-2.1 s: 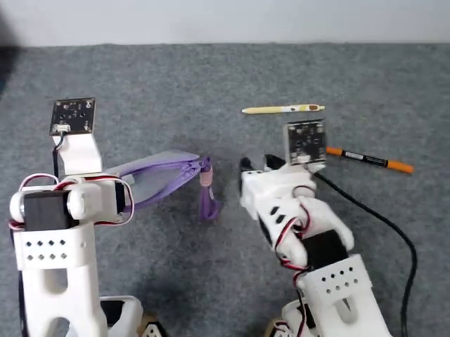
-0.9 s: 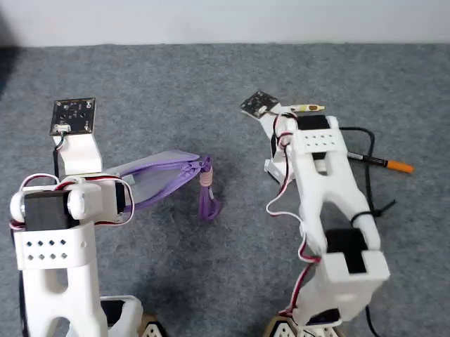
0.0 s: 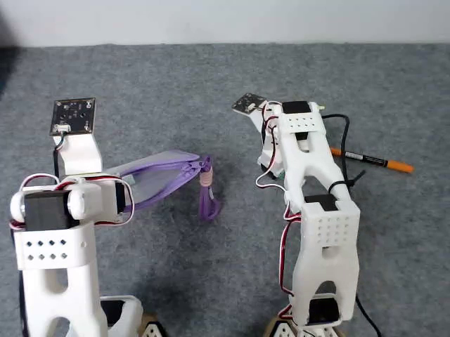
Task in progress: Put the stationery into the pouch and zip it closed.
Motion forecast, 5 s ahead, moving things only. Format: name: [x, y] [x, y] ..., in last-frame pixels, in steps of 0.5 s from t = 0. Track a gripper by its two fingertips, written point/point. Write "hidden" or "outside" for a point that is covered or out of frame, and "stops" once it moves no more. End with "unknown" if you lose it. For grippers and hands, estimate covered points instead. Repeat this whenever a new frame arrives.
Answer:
green and white glue stick: [288, 170] [288, 171] [275, 173] [228, 182] [173, 170] [150, 167] [155, 177] [160, 188] [141, 180] stops
right gripper: [276, 176]/[289, 161] [276, 174]/[290, 160] [263, 174]/[280, 161] [216, 184]/[238, 176] [159, 171]/[182, 160] [135, 167]/[158, 153] [137, 174]/[162, 155] [152, 181]/[177, 155] [221, 167]/[230, 148] [295, 141]/[301, 138] [301, 121]/[316, 121]

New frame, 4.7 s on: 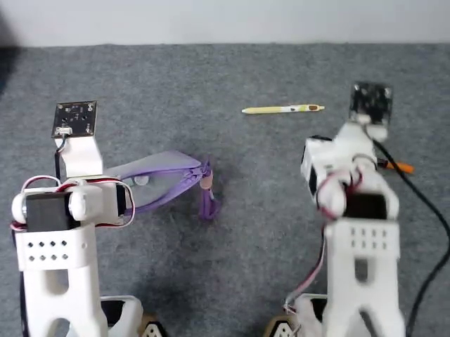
yellow pen: [283, 109] [283, 109] [283, 109] [284, 115] [285, 120] [285, 121] [284, 155] [283, 164] [283, 164] [281, 161] [278, 164]
right gripper: [312, 140]/[319, 137] [294, 109]/[314, 111] [282, 109]/[304, 112] [281, 120]/[303, 123] [283, 117]/[305, 119] [274, 116]/[296, 117] [278, 140]/[301, 140] [284, 128]/[307, 127] [259, 152]/[280, 145] [257, 154]/[272, 145] [260, 156]/[272, 149]

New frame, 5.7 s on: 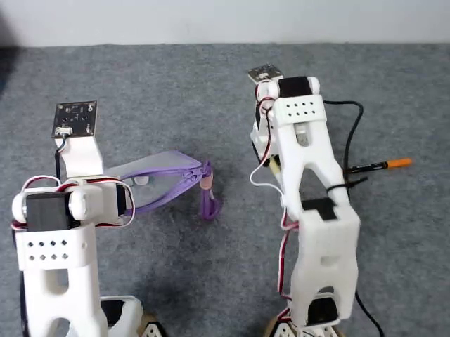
purple mesh zipper pouch: [150, 183] [149, 180] [149, 164] [150, 161] stops
green and white glue stick: [141, 180] [142, 177] [143, 167] stops
yellow pen: [276, 168] [252, 194] [191, 151] [155, 106] [151, 99] [160, 128] [164, 156] [159, 159] [155, 163] stops
left gripper: [103, 189]/[107, 193] [101, 185]/[105, 189] [101, 168]/[105, 173] stops
right gripper: [263, 158]/[271, 154] [238, 161]/[247, 158] [177, 129]/[190, 126] [142, 81]/[158, 81] [140, 76]/[156, 75] [152, 108]/[168, 101] [187, 139]/[205, 130] [258, 148]/[278, 147] [329, 157]/[351, 164] [365, 158]/[384, 171] [378, 154]/[392, 172]

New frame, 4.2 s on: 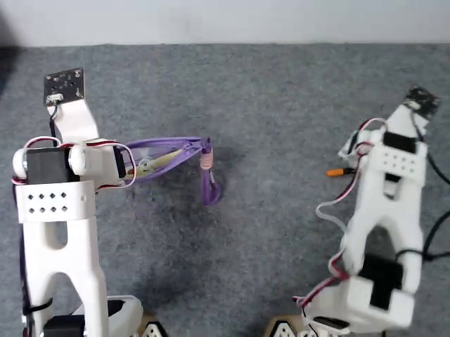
orange and black marker: [369, 167] [369, 167] [371, 167] [376, 164] [358, 152] [304, 131] [241, 114] [181, 101] [145, 112] [155, 163] [148, 166]
right gripper: [357, 160]/[380, 171] [370, 156]/[387, 171] [381, 152]/[392, 165] [386, 142]/[394, 148] [364, 120]/[375, 125] [307, 91]/[323, 93] [241, 77]/[260, 76] [177, 71]/[196, 66] [135, 86]/[151, 79] [155, 145]/[178, 127] [200, 145]/[208, 138]

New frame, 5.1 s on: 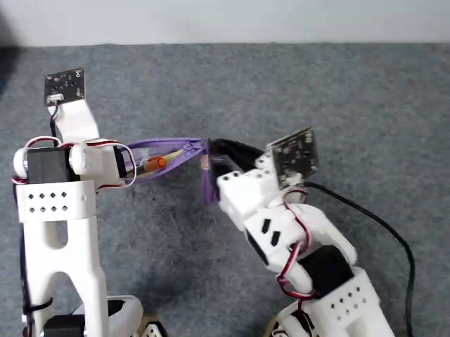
purple mesh zipper pouch: [150, 159] [162, 167] [156, 173] [156, 172] [155, 172] [155, 171] [155, 171] [155, 171] [155, 171] [159, 175] [165, 183]
green and white glue stick: [143, 166] [144, 177] [141, 185] [140, 184] [140, 183] [139, 183] [139, 183] [139, 183] [139, 183] [142, 185] [160, 181]
yellow pen: [153, 164] [159, 174] [156, 181] [155, 180] [155, 180] [154, 179] [154, 179] [154, 179] [154, 179] [158, 180] [171, 182]
orange and black marker: [146, 167] [153, 177] [150, 183] [149, 182] [148, 182] [148, 181] [148, 181] [148, 181] [148, 181] [150, 183] [161, 188]
left gripper: [101, 166]/[105, 170] [107, 163]/[111, 167] [103, 167]/[107, 171] [102, 167]/[106, 171] [102, 168]/[106, 171] [101, 168]/[105, 171] [101, 168]/[105, 171] [101, 168]/[105, 171] [101, 168]/[105, 171] [93, 172]/[114, 172] [94, 181]/[136, 181]
right gripper: [210, 145]/[214, 140] [215, 178]/[220, 174] [201, 204]/[225, 193] [202, 197]/[225, 187] [204, 189]/[225, 181] [204, 183]/[224, 175] [203, 182]/[222, 173] [202, 180]/[219, 171] [200, 178]/[217, 169] [204, 183]/[220, 172] [213, 156]/[228, 143]

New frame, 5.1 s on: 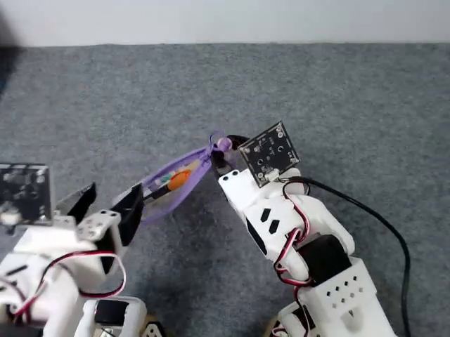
purple mesh zipper pouch: [166, 185] [179, 171] [180, 171] [186, 174] [204, 179] [226, 177] [249, 175] [247, 171] [231, 162] stops
green and white glue stick: [163, 180] [184, 188] [185, 192] [191, 197] [204, 206] [222, 208] [240, 211] [244, 211] hidden hidden hidden
yellow pen: [173, 183] [184, 176] [191, 177] [200, 179] [217, 187] [234, 184] [251, 181] [249, 183] [234, 190] stops
orange and black marker: [163, 190] [169, 186] [165, 184] [165, 181] [182, 174] [204, 165] [226, 156] [229, 161] [226, 179] stops
left gripper: [94, 183]/[141, 183] [56, 194]/[103, 183] [114, 192]/[140, 194] [129, 177]/[145, 179] [139, 149]/[155, 150] [165, 161]/[186, 166] [191, 172]/[217, 181] [218, 178]/[248, 197] [228, 173]/[262, 198] [231, 172]/[264, 195] [233, 172]/[263, 190]
right gripper: [214, 151]/[229, 138] [210, 118]/[224, 106] [210, 119]/[224, 106] [218, 131]/[232, 118] [240, 159]/[255, 146] [264, 175]/[281, 165] [289, 191]/[306, 184] [286, 186]/[303, 179] [266, 166]/[281, 156] [261, 162]/[276, 152] [261, 164]/[276, 153]

